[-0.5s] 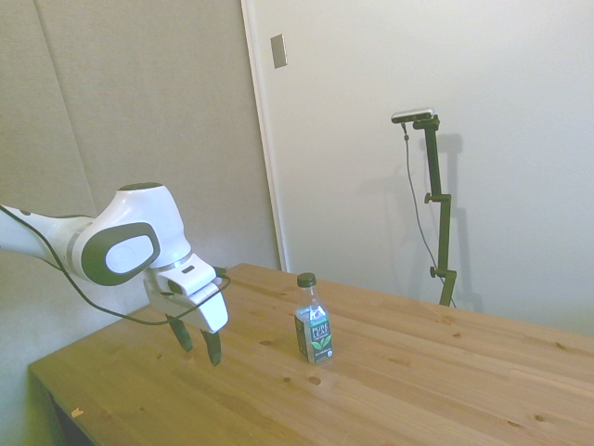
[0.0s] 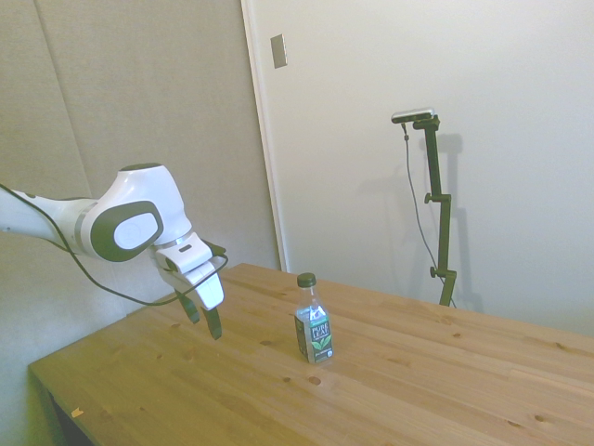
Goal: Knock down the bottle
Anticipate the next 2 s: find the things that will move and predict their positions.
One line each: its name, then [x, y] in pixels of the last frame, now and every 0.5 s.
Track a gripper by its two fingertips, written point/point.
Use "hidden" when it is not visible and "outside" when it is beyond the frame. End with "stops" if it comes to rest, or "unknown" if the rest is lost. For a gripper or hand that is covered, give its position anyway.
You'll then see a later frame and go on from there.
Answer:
Pure Leaf plastic bottle: [314, 324] [314, 324] [314, 324] [327, 322] [345, 321]
robot gripper: [217, 338]/[196, 321] [254, 320]/[242, 308] [280, 313]/[275, 308] [317, 298]/[315, 297] [346, 295]/[344, 294]

